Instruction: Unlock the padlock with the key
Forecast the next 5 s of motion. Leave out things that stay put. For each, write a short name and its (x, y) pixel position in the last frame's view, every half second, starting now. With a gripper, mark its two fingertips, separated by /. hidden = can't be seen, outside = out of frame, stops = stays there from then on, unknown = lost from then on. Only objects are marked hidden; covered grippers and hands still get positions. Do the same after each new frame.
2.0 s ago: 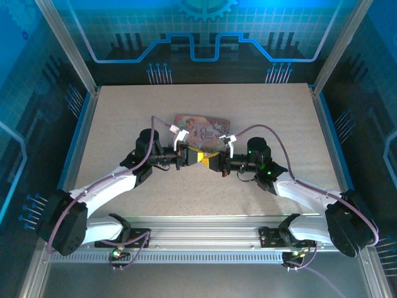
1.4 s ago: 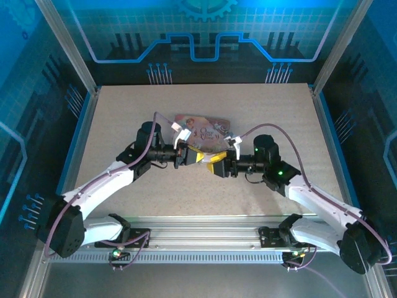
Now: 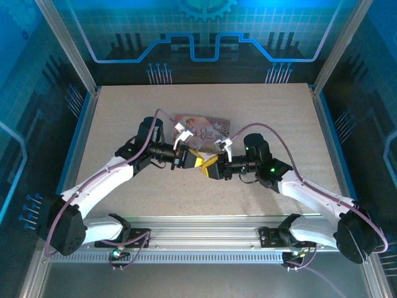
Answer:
robot's left gripper: (203, 162)/(203, 162) (203, 163)/(203, 163) (203, 161)/(203, 161) (200, 155)/(202, 160) (201, 154)/(202, 157) (203, 157)/(203, 157) (201, 162)/(201, 162) (200, 166)/(200, 166) (199, 167)/(199, 168) (194, 161)/(196, 165) (199, 158)/(200, 161)
robot's right gripper: (202, 169)/(203, 166) (204, 167)/(205, 165) (203, 166)/(203, 166) (203, 162)/(203, 162) (205, 158)/(205, 158) (206, 157)/(206, 157) (212, 154)/(215, 149) (204, 163)/(205, 161) (202, 161)/(202, 161) (202, 159)/(202, 159) (200, 158)/(200, 158)

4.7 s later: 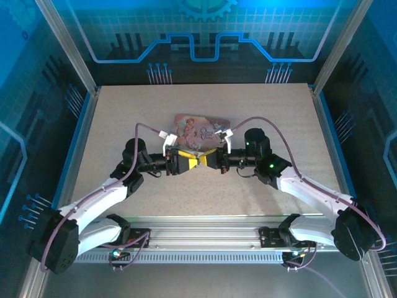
small silver keys on a ring: (199, 163) (199, 162) (200, 165) (200, 165) (200, 164) (200, 164) (200, 164) (199, 165) (193, 166) (176, 169) (168, 171)
robot's left gripper: (195, 158)/(197, 161) (199, 160)/(200, 162) (198, 163)/(198, 164) (198, 163)/(198, 164) (198, 162)/(198, 165) (198, 162)/(198, 164) (198, 162)/(198, 164) (198, 162)/(198, 162) (194, 161)/(194, 161) (172, 167)/(172, 167) (165, 172)/(165, 172)
robot's right gripper: (201, 158)/(201, 158) (201, 156)/(201, 156) (202, 156)/(202, 156) (202, 156)/(202, 156) (202, 155)/(202, 155) (200, 157)/(200, 157) (201, 156)/(201, 156) (201, 155)/(201, 155) (200, 157)/(205, 153) (195, 169)/(208, 166) (189, 164)/(201, 164)

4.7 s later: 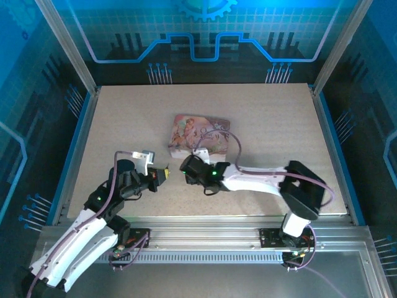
small silver keys on a ring: (168, 170) (168, 172) (168, 173) (168, 174) (168, 175) (169, 175) (169, 175) (173, 175) (182, 176) (190, 167) (192, 160)
robot's left gripper: (167, 171)/(167, 171) (164, 174)/(164, 174) (165, 175)/(165, 175) (166, 176)/(166, 176) (167, 176)/(167, 176) (168, 176)/(168, 176) (168, 176)/(168, 176) (169, 176)/(169, 176) (180, 176)/(180, 176) (189, 170)/(189, 170) (191, 162)/(191, 162)
robot's right gripper: (191, 172)/(205, 170) (190, 160)/(202, 161) (195, 158)/(202, 159) (200, 158)/(203, 158) (195, 156)/(206, 156) (195, 153)/(204, 153) (197, 153)/(202, 152) (198, 152)/(200, 152) (199, 146)/(201, 147) stops

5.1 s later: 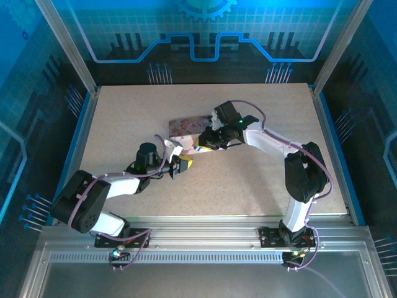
robot's left gripper: (191, 161)/(191, 161) (191, 157)/(191, 157) (192, 157)/(192, 157) (193, 157)/(193, 157) (192, 158)/(192, 158) (193, 157)/(193, 157) (193, 156)/(193, 156) (193, 156)/(193, 156) (194, 154)/(194, 154) stops

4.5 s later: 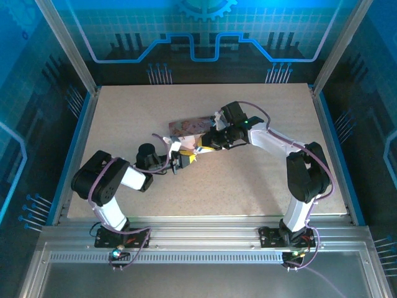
small silver keys on a ring: (195, 156) (195, 158) (194, 160) (193, 162) stops
robot's left gripper: (194, 155)/(194, 155) (193, 152)/(193, 152) (193, 154)/(193, 154) (192, 160)/(192, 160) (191, 161)/(191, 161) stops
robot's right gripper: (200, 146)/(202, 147) (198, 148)/(198, 148) (202, 151)/(202, 151) (195, 156)/(205, 161) (188, 154)/(199, 159) (189, 152)/(197, 156) (192, 153)/(195, 155) stops

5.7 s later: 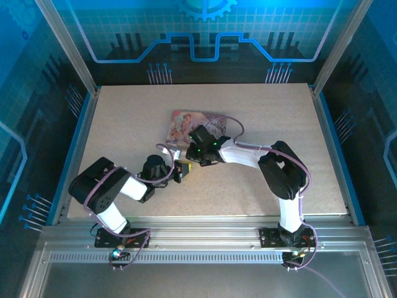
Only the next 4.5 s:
robot's left gripper: (190, 164)/(190, 164) (190, 163)/(190, 163) (191, 167)/(191, 167) (193, 167)/(193, 167) (192, 165)/(192, 165) (192, 165)/(192, 165) (193, 166)/(193, 166) (192, 166)/(192, 166) (182, 164)/(190, 166) (190, 168)/(194, 169)
robot's right gripper: (190, 157)/(193, 158) (190, 156)/(193, 157) (189, 159)/(196, 161) (190, 162)/(201, 166) (191, 157)/(200, 164) (195, 157)/(201, 162) (195, 156)/(201, 162) (197, 157)/(199, 159) stops

